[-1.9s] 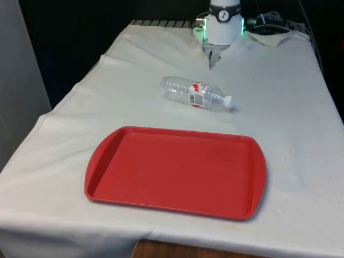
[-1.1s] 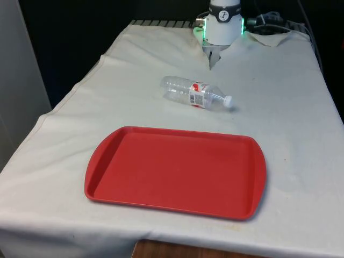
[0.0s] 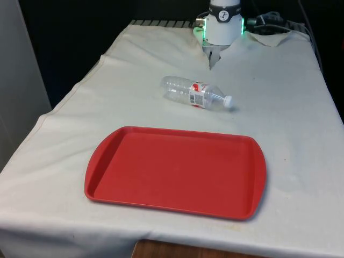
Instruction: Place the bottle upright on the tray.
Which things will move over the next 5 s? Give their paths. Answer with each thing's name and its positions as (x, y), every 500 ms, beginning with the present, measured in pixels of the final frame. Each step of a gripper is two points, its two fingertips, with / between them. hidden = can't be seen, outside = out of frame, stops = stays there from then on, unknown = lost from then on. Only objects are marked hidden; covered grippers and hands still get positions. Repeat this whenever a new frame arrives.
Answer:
black two-finger gripper: outside outside outside outside outside outside outside (201, 28)/(235, 24) (201, 35)/(234, 30) (202, 42)/(234, 36) (202, 48)/(232, 42)

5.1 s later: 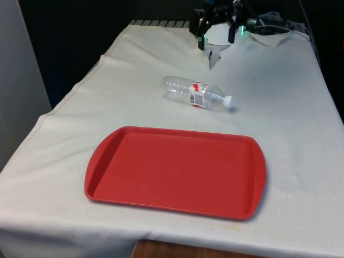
black two-finger gripper: (202, 49)/(231, 43) (198, 55)/(226, 48) (196, 61)/(223, 52) (196, 67)/(221, 56) (196, 71)/(219, 60) (196, 73)/(217, 61) (195, 74)/(215, 61) (193, 75)/(212, 62) (191, 80)/(209, 66) stops

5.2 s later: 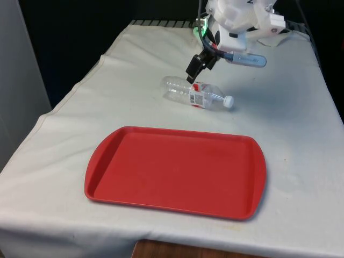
clear plastic water bottle: (195, 93) (195, 93) (195, 93) (195, 93) (195, 93) (195, 93) (195, 93) (195, 93) (196, 89) (194, 79) (193, 68)
black two-finger gripper: (190, 83)/(208, 69) (189, 86)/(208, 73) (190, 89)/(208, 78) (188, 94)/(204, 83) (187, 96)/(202, 84) (187, 98)/(202, 86) (190, 100)/(204, 88) (194, 101)/(206, 90) (197, 96)/(205, 89) (196, 86)/(204, 79) (195, 74)/(203, 67)

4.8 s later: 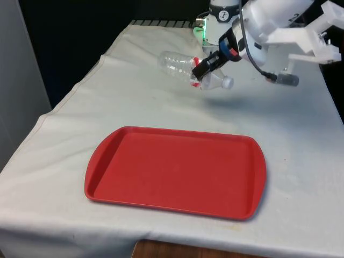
clear plastic water bottle: (193, 70) (192, 63) (191, 63) (191, 70) (189, 80) (188, 89) (187, 98) (186, 104) (186, 108) (184, 112) (182, 117)
black two-finger gripper: (196, 77)/(203, 70) (195, 70)/(203, 63) (195, 70)/(203, 62) (195, 76)/(203, 68) (193, 85)/(202, 77) (192, 94)/(201, 86) (192, 102)/(200, 93) (190, 108)/(199, 99) (189, 112)/(198, 104) (187, 115)/(196, 107) (185, 119)/(194, 110)

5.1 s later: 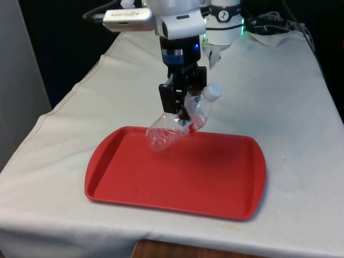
clear plastic water bottle: (182, 118) (181, 123) (176, 126) (170, 127) (166, 128) (165, 127) (167, 127) (169, 127) (171, 128) (173, 128) (176, 127)
black two-finger gripper: (185, 119)/(193, 111) (184, 123)/(193, 115) (179, 126)/(188, 117) (173, 127)/(183, 118) (168, 128)/(178, 118) (165, 127)/(176, 117) (167, 127)/(177, 118) (169, 127)/(180, 117) (171, 127)/(181, 117) (172, 128)/(183, 117) (169, 129)/(185, 112)

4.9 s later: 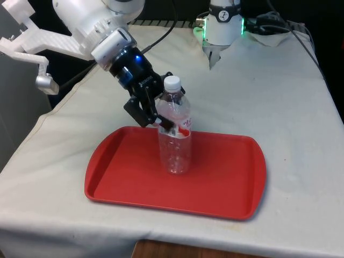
clear plastic water bottle: (175, 127) (182, 127) stops
black two-finger gripper: (171, 128)/(184, 114) (162, 132)/(189, 106) (164, 125)/(191, 99) (166, 118)/(192, 93) (168, 106)/(194, 83) (169, 94)/(194, 73) (171, 85)/(196, 65) (177, 79)/(199, 60) (183, 71)/(202, 54) (187, 62)/(203, 48) (189, 53)/(203, 41)

